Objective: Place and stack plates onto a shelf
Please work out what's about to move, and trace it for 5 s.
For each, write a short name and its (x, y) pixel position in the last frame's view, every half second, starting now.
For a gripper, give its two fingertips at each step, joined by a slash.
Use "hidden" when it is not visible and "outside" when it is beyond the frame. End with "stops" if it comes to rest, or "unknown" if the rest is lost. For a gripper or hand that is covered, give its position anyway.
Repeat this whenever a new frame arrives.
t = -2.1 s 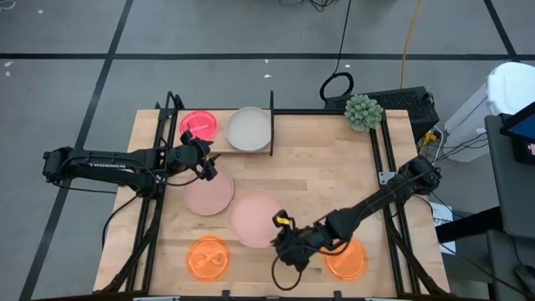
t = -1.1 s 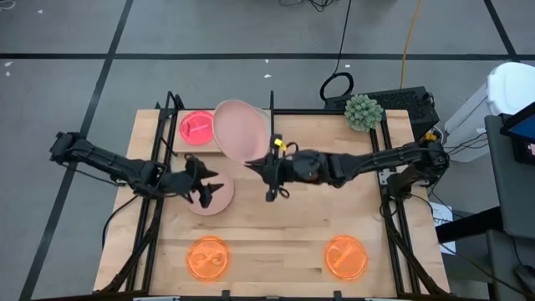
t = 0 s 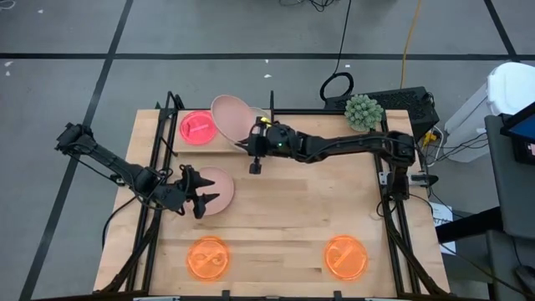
light pink plate: (233, 120) (240, 126) (244, 129) (246, 129) stops
robot's right gripper: (236, 143)/(236, 143) (240, 148)/(240, 148) (246, 149)/(246, 149) (246, 149)/(246, 149) (246, 152)/(246, 147) (251, 169)/(251, 164) (269, 175)/(270, 170) (285, 151)/(285, 151) (284, 127)/(284, 127) (274, 130)/(274, 130) (275, 130)/(275, 130)

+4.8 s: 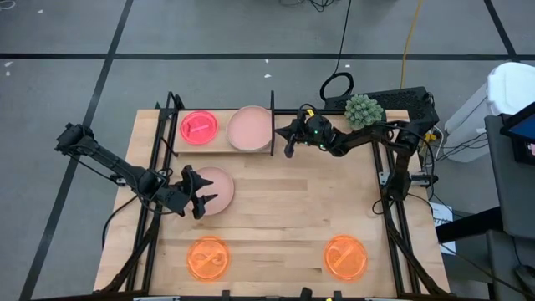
robot's left gripper: (213, 183)/(217, 195) (213, 183)/(217, 195) (213, 183)/(217, 195) (213, 183)/(217, 195) (213, 183)/(217, 195) (213, 185)/(216, 197) (217, 200)/(217, 214) (208, 232)/(208, 246) (194, 235)/(196, 247) (194, 240)/(195, 245) (195, 243)/(195, 243)
robot's right gripper: (275, 130)/(275, 130) (275, 130)/(275, 130) (272, 127)/(272, 127) (273, 128)/(273, 128) (274, 127)/(274, 127) (285, 129)/(285, 129) (304, 169)/(304, 169) (304, 178)/(304, 178) stops

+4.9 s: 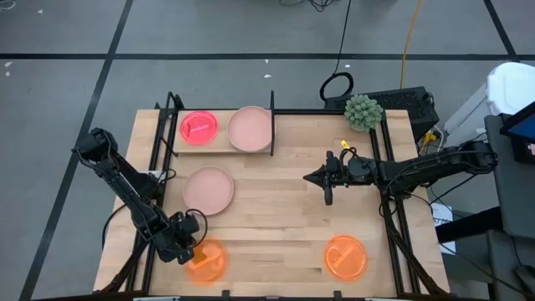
translucent orange plate: (205, 261) (206, 260) (220, 245) (232, 208) (225, 159) (214, 120) (203, 107) (197, 109) (197, 113) (197, 117) (198, 123)
robot's left gripper: (195, 242)/(195, 243) (198, 243)/(198, 243) (213, 229)/(213, 229) (224, 189)/(224, 189) (215, 143)/(215, 143) (195, 106)/(195, 106) (183, 97)/(183, 97) (180, 100)/(180, 100) (179, 103)/(179, 103) (182, 105)/(182, 105) (182, 105)/(184, 107)

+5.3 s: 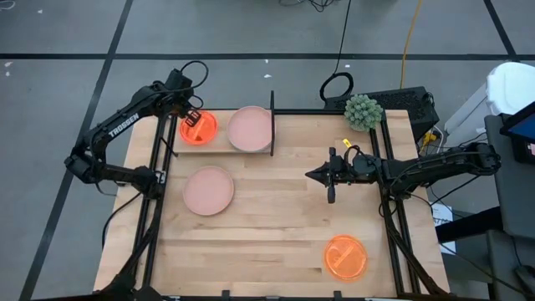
light pink plate: (208, 191) (208, 191) (208, 191) (208, 191) (208, 191) (208, 191) (209, 190) (212, 191) (218, 191) (227, 184) (234, 166)
robot's left gripper: (181, 106)/(184, 108) (198, 120)/(201, 122) (216, 146)/(217, 150) (213, 185)/(214, 189) (214, 200)/(216, 211) (208, 209)/(209, 217) (207, 210)/(207, 218) (209, 213)/(209, 213) (215, 216)/(215, 217) (220, 210)/(220, 211) (227, 193)/(227, 194)

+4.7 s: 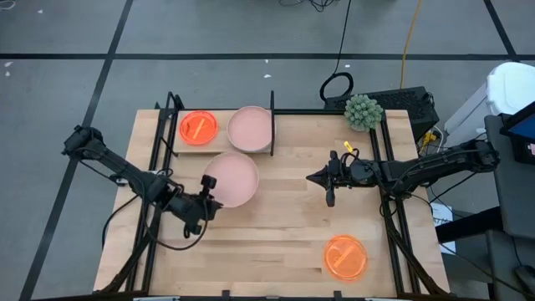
light pink plate: (231, 180) (235, 159) (237, 139) (242, 126) (245, 133) (248, 141) (248, 142) (248, 142) (249, 135) (246, 119) (245, 113)
robot's left gripper: (222, 205)/(222, 206) (228, 185)/(227, 185) (231, 164)/(231, 165) (234, 148)/(234, 148) (235, 157)/(235, 157) (236, 165)/(235, 165) (235, 166)/(235, 166) (235, 165)/(234, 166) (236, 153)/(236, 156) (231, 135)/(235, 147) (232, 148)/(238, 162)
robot's right gripper: (306, 177)/(306, 177) (306, 177)/(306, 177) (306, 178)/(306, 178) (306, 178)/(306, 178) (301, 172)/(302, 170) (259, 166)/(259, 159) (252, 167)/(252, 160) (254, 168)/(254, 162) (255, 161)/(255, 161) (249, 143)/(249, 143) (247, 137)/(247, 137)

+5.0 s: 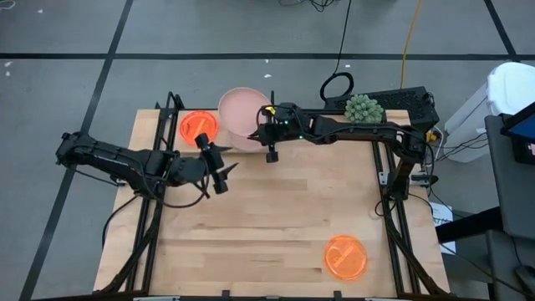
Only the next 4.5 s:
light pink plate: (245, 113) (245, 118) (247, 120) (248, 122) (252, 128) stops
robot's left gripper: (232, 148)/(238, 162) (233, 161)/(237, 176) (233, 162)/(237, 177) (232, 162)/(236, 177) (224, 158)/(230, 171) (215, 172)/(217, 178) (200, 172)/(201, 174) (194, 161)/(195, 162) (196, 155)/(197, 156) (202, 160)/(203, 161)
robot's right gripper: (247, 137)/(247, 137) (247, 140)/(247, 140) (248, 141)/(248, 141) (249, 142)/(249, 141) (249, 148)/(249, 142) (273, 169)/(273, 164) (280, 158)/(280, 158) (279, 153)/(279, 153) stops

